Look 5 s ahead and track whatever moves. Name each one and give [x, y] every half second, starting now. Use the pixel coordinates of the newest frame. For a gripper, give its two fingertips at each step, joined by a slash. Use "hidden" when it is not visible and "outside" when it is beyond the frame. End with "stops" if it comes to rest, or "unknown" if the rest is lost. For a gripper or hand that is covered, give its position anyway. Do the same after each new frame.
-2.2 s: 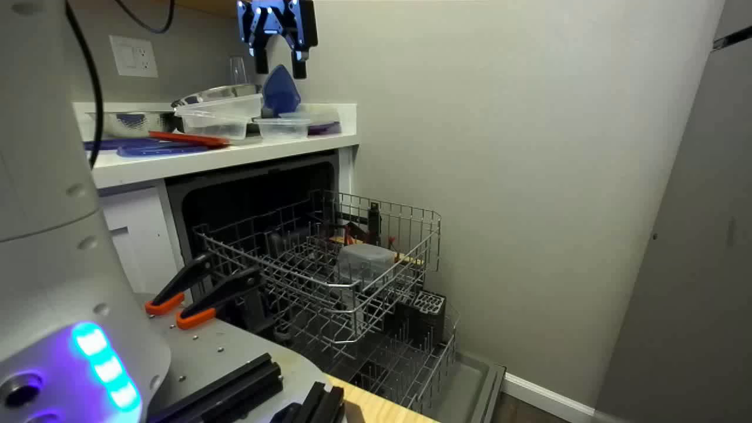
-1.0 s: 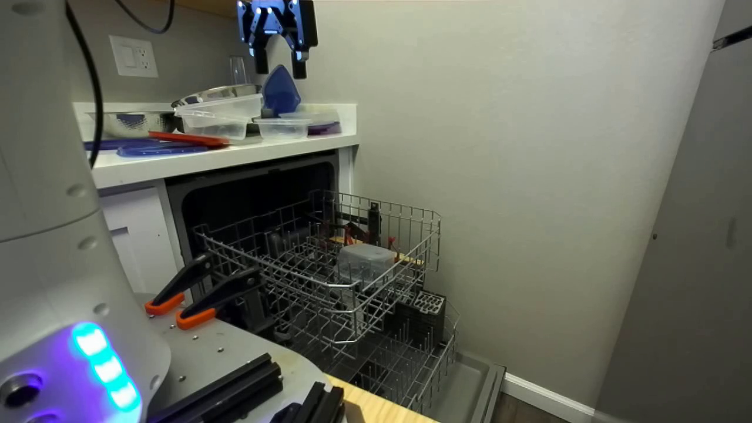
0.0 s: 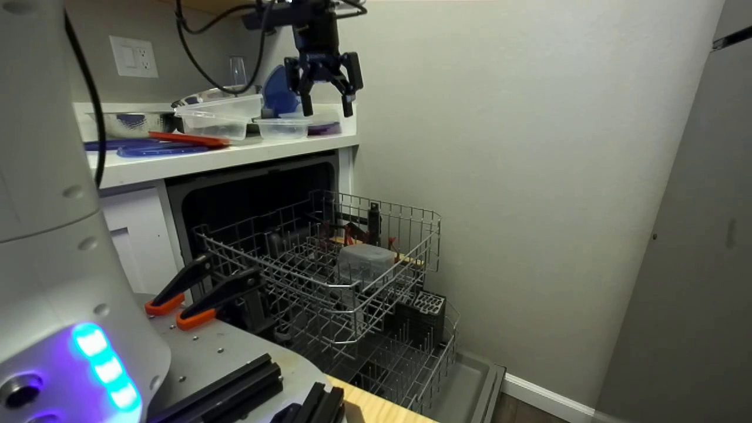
gripper: [346, 115]/[310, 115] [357, 146]/[322, 146] [351, 155]/[317, 153] [351, 155]/[318, 152] [334, 168]/[298, 176] [310, 189]/[277, 206] [319, 203]/[289, 222] [336, 201]/[309, 221] [336, 203]/[310, 223] [347, 205]/[322, 227] [366, 228]/[345, 252]

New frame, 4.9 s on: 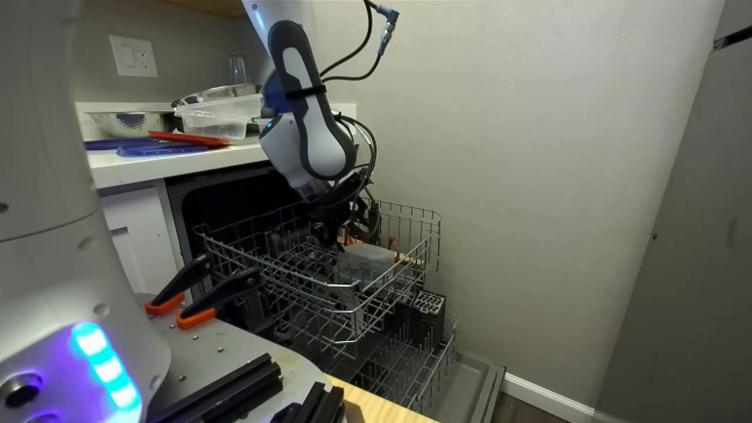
gripper: [365, 227]/[343, 249] [367, 233]/[347, 256] [369, 240]/[348, 261] [366, 241]/[345, 262] [363, 241]/[343, 262] [365, 239]/[346, 261] [364, 251]/[345, 273] [366, 253]/[347, 276] [367, 254]/[347, 276] [367, 254]/[347, 276] [355, 248]/[335, 268]

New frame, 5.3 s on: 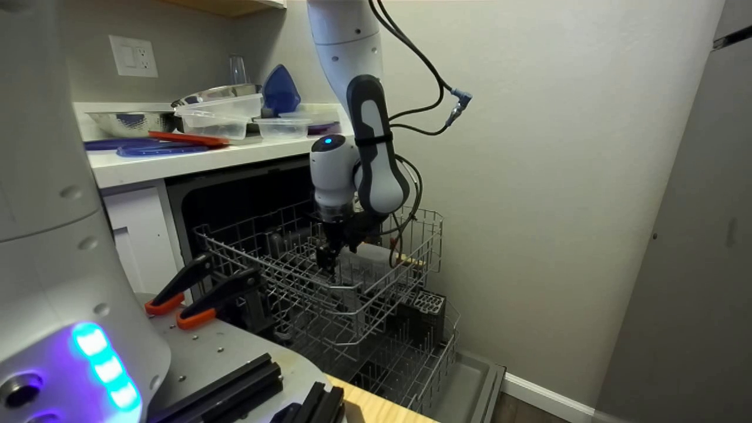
gripper: [352, 253]/[332, 273] [352, 256]/[334, 276] [353, 256]/[335, 276] [352, 256]/[334, 276] [351, 256]/[336, 277] [351, 252]/[338, 273] [358, 243]/[346, 266] [361, 244]/[350, 267] [346, 241]/[333, 263] [349, 247]/[335, 269] [351, 250]/[338, 272]

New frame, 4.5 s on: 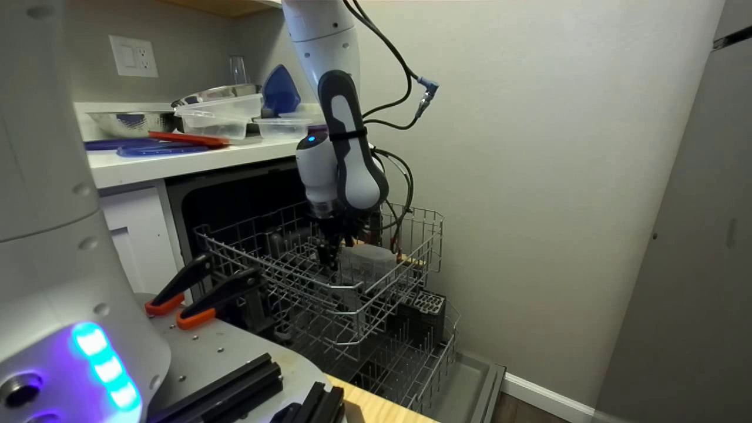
gripper: [349, 247]/[335, 269] [352, 250]/[338, 272] [359, 249]/[348, 273] [366, 248]/[354, 272] [357, 242]/[345, 266] [361, 245]/[349, 269] [367, 244]/[355, 269] [366, 240]/[356, 265] [369, 245]/[358, 270] stops

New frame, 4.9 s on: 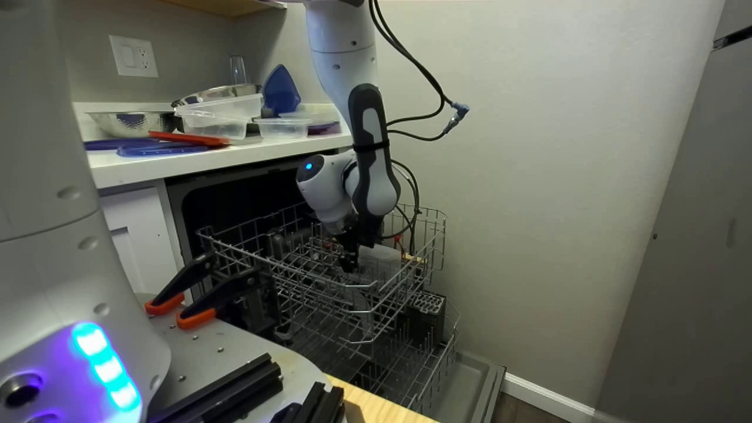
gripper: [369, 246]/[359, 271] [370, 241]/[362, 267] [371, 230]/[364, 256] [376, 218]/[370, 244] [379, 213]/[374, 240] [384, 211]/[377, 237] [387, 199]/[381, 225] [395, 196]/[391, 223] [389, 194]/[385, 220] [380, 187]/[377, 213] [370, 184]/[365, 209]

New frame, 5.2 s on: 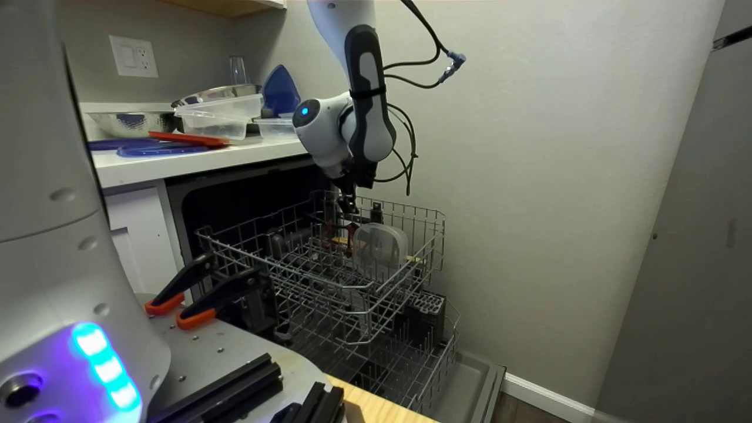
clear plastic container: [380, 251] [380, 251] [380, 251] [380, 251] [380, 251] [381, 251] [381, 251] [392, 241] [389, 231] [382, 214] [374, 207]
gripper: [362, 187]/[356, 212] [354, 201]/[343, 223] [364, 220]/[353, 243] [364, 219]/[356, 242] [372, 221]/[368, 246] [373, 216]/[374, 241] [378, 220]/[379, 234] [381, 218]/[381, 221] [379, 208]/[379, 211] [376, 190]/[375, 193] [373, 180]/[372, 183]

